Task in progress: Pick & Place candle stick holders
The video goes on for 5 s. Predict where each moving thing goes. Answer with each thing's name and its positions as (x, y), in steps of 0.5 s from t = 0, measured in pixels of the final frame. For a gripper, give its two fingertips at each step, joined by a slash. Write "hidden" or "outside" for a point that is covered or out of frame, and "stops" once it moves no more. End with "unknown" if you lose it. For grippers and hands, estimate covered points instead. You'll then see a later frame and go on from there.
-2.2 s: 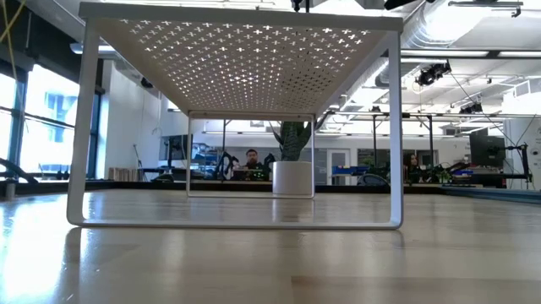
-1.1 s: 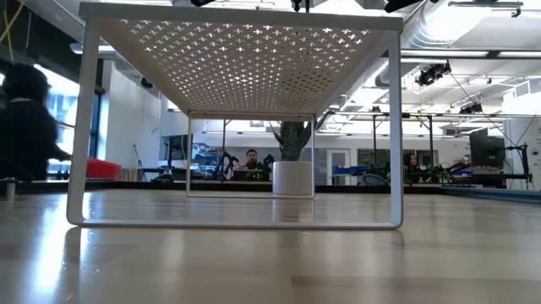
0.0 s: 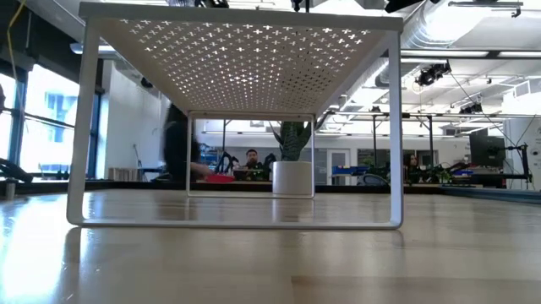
robot's left gripper: outside outside (204, 1)/outside (204, 2)/outside (212, 1)/outside outside outside outside outside outside outside
robot's right gripper: outside/(389, 12) outside/(389, 13) (391, 2)/(391, 15) (391, 2)/(391, 15) (391, 2)/(391, 15) (391, 3)/(391, 15) (391, 3)/(391, 15) outside/(395, 12) (424, 5)/(419, 23) outside/(516, 1) outside

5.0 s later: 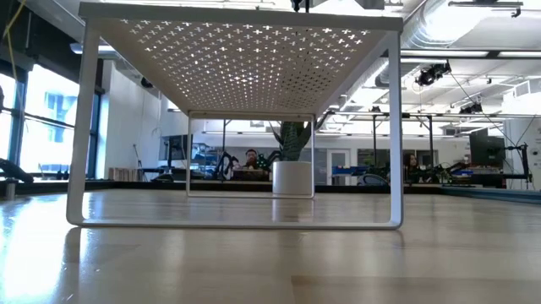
black candlestick holder: hidden hidden hidden hidden hidden hidden hidden hidden (498, 89) (434, 12) (390, 10)

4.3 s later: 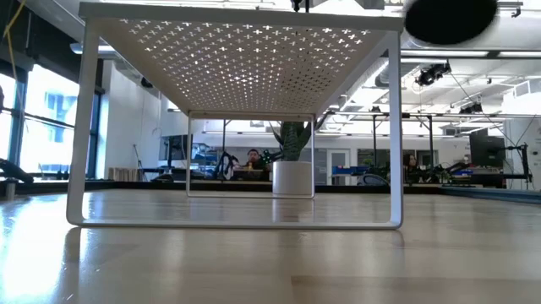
black candlestick holder: (451, 13) (407, 11) (363, 8) (320, 5) (312, 9) (308, 16) (305, 16) (293, 11) (289, 9) (285, 7) (285, 7)

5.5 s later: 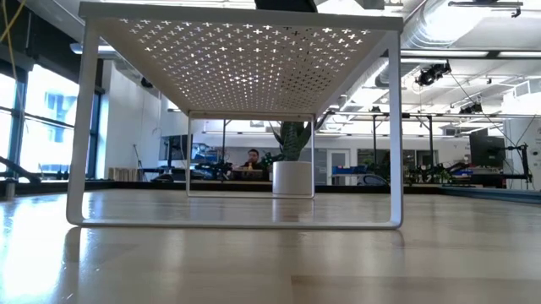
black candlestick holder: (286, 7) (286, 6) (286, 5) (285, 4) (283, 3) (277, 5) (271, 5) (266, 5) (281, 4) (312, 2) (309, 1)

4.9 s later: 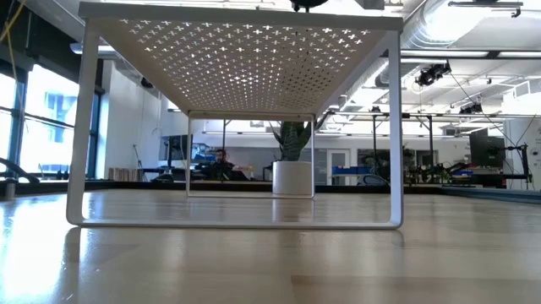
black candlestick holder: (309, 1) hidden hidden hidden hidden hidden hidden (333, 3) (333, 10) (330, 22) (328, 24)

